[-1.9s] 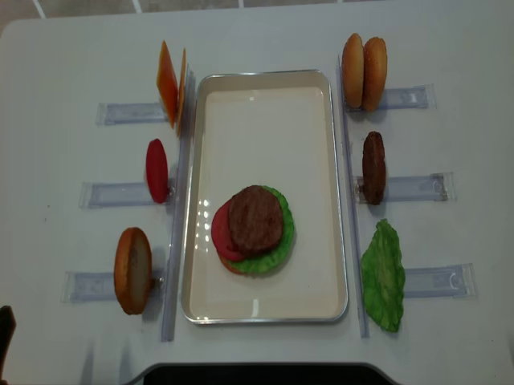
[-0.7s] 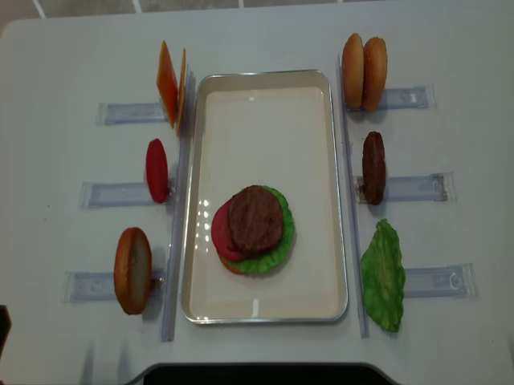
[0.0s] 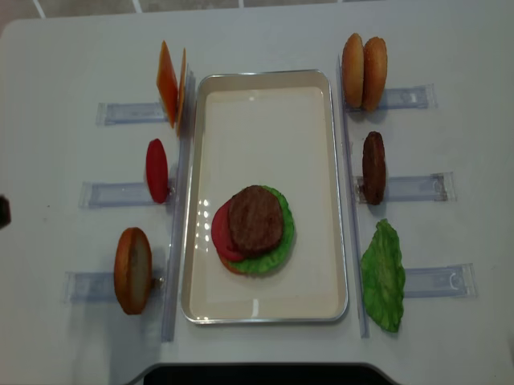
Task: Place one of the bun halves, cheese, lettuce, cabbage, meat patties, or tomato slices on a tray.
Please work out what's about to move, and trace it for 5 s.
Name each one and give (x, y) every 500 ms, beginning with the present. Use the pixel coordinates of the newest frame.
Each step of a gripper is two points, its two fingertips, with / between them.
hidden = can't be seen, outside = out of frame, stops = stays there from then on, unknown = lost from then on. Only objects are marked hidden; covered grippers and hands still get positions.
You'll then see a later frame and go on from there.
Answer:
orange cheese slice: (181, 91) (181, 91) (181, 91) (181, 91) (181, 91) (181, 91) (181, 91) (181, 91) (181, 92) (184, 86) (198, 53)
black robot gripper: (0, 229)/(9, 221) (20, 156)/(40, 149) (39, 83)/(71, 77) (88, 60)/(122, 59) (122, 66)/(156, 66) (154, 71)/(188, 74) (167, 83)/(197, 87) (169, 88)/(196, 92) (172, 90)/(192, 94) (182, 86)/(188, 88) (194, 48)/(200, 50)

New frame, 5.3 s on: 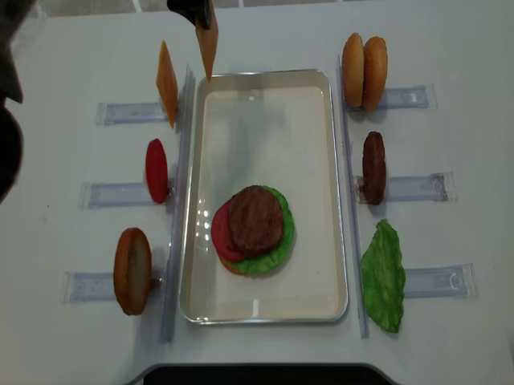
orange cheese slice: (206, 34) (157, 107) (164, 167) (196, 181) (228, 185) (244, 197) (247, 208) (246, 210) (244, 213) stops
black robot gripper: (202, 27)/(207, 29) (152, 101)/(157, 103) (161, 166)/(166, 166) (191, 181)/(195, 180) (219, 185)/(223, 183) (236, 196)/(239, 193) (239, 205)/(243, 203) (238, 207)/(242, 205) (231, 211)/(242, 204) (221, 211)/(245, 196) (215, 210)/(243, 193)

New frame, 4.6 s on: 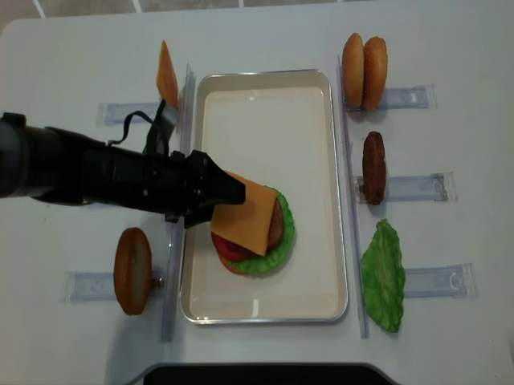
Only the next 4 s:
black robot gripper: (220, 211)/(245, 194) (215, 210)/(242, 193) (212, 207)/(237, 190) (203, 199)/(227, 184) (134, 161)/(165, 152) (51, 119)/(91, 117) (2, 165)/(46, 163) (0, 334)/(4, 329) (0, 314)/(15, 308)

